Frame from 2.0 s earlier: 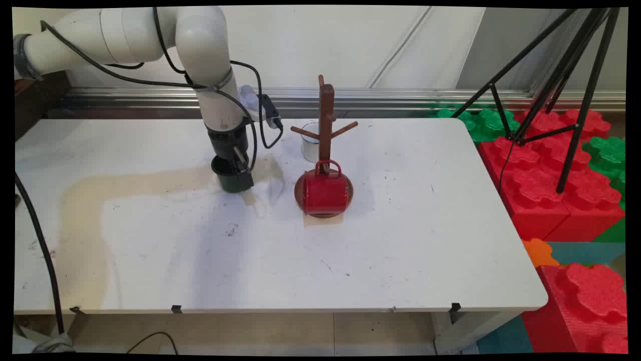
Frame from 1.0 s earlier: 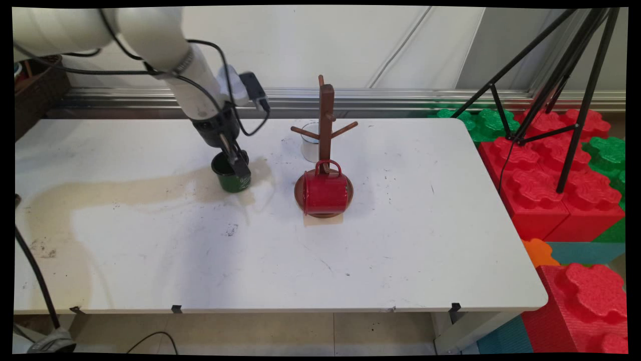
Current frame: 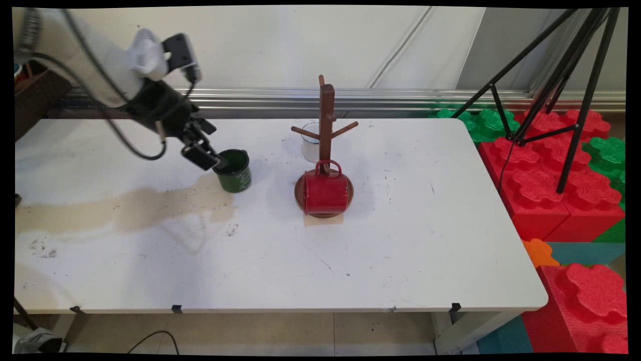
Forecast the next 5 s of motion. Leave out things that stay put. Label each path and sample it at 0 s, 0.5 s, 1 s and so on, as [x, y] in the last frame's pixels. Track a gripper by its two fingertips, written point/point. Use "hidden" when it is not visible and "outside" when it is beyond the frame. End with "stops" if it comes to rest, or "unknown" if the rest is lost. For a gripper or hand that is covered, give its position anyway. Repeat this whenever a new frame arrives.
robot gripper: [223, 165]/[214, 129] [223, 181]/[212, 145] [243, 200]/[230, 166] [276, 206]/[258, 174] [295, 208]/[277, 181] [309, 209]/[292, 185] [319, 209]/[304, 188] [327, 210]/[312, 191] [331, 210]/[318, 195] [334, 210]/[324, 199] [335, 209]/[329, 201]

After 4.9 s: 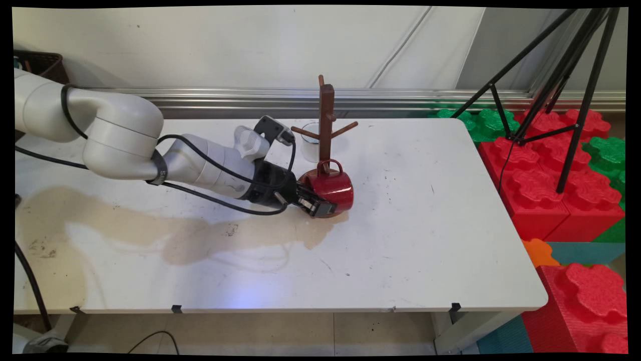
red mug: [327, 191] [331, 190] [335, 190] [335, 193] [325, 202] [297, 199] [260, 189] [234, 192] [220, 198] [215, 204] [213, 209]
robot gripper: [335, 210]/[329, 202] [335, 207]/[329, 200] [336, 207]/[330, 200] [334, 211]/[328, 204] [322, 221]/[317, 213] [293, 219]/[288, 211] [255, 210]/[251, 201] [228, 214]/[225, 205] [216, 221]/[213, 212] [214, 226]/[211, 217] [214, 231]/[211, 222]

